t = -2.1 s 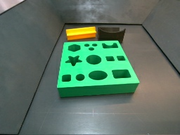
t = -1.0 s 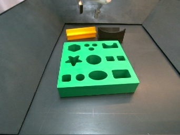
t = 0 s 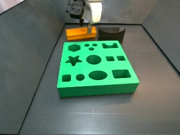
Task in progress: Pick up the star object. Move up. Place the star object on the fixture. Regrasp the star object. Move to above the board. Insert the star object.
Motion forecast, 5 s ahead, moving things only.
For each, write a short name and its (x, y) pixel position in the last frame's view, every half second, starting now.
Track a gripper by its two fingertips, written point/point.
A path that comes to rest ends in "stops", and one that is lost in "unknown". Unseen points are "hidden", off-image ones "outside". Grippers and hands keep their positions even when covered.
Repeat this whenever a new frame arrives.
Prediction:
orange star-shaped peg: (81, 33) (81, 33) (81, 33) (81, 34) (81, 34) (80, 32) (80, 24) (80, 14) (81, 8) (86, 6) (96, 8)
gripper: (89, 34)/(82, 27) (87, 37)/(81, 31) (87, 38)/(80, 31) (85, 35)/(82, 33) (83, 35)/(81, 32) (84, 35)/(81, 32) (83, 26)/(80, 23) (84, 16)/(80, 13) (83, 3)/(79, 1) (93, 5)/(86, 4) (104, 7)/(96, 6)

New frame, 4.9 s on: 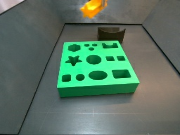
orange star-shaped peg: (94, 7) (105, 8) (113, 7) (113, 7) (114, 8) (114, 14) (113, 25) (113, 26) stops
gripper: (101, 7)/(94, 6) (112, 8)/(103, 8) (120, 4)/(111, 5) (119, 3)/(110, 4) (119, 4)/(111, 4) (117, 19)/(109, 19) (117, 28)/(109, 28) (117, 28)/(109, 28) (123, 22)/(106, 21) (127, 7)/(107, 6) outside

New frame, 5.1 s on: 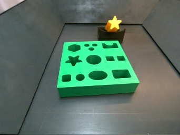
orange star-shaped peg: (112, 26) (112, 26) (112, 26) (112, 26) (112, 26) (112, 26) (112, 26) (112, 26) (112, 26) (111, 24) (107, 15)
gripper: outside outside outside outside outside outside outside (127, 5)/(107, 4) (125, 19)/(106, 20) (118, 27)/(110, 27) (113, 16)/(105, 16)

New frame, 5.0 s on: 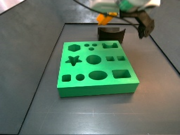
orange star-shaped peg: (107, 15) (104, 3) (101, 1) (96, 0) (90, 1) (89, 2) (88, 3) (88, 5) (85, 8) (83, 11) (82, 16)
gripper: (113, 16)/(105, 16) (112, 2)/(103, 2) outside outside outside outside outside outside outside outside outside

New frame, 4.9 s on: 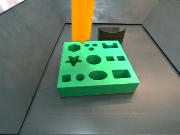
orange star-shaped peg: (82, 15) (80, 19) (79, 23) (78, 29) (78, 31) (77, 36) (75, 38) (73, 38) (76, 39) (76, 43) (76, 45)
gripper: outside (88, 3)/(72, 0) (86, 14)/(72, 11) (85, 22)/(71, 18) (85, 23)/(71, 19) (84, 29)/(71, 25) (81, 32)/(68, 27) (79, 33)/(68, 27) (82, 34)/(70, 28) (81, 39)/(71, 33) (81, 41)/(70, 36)

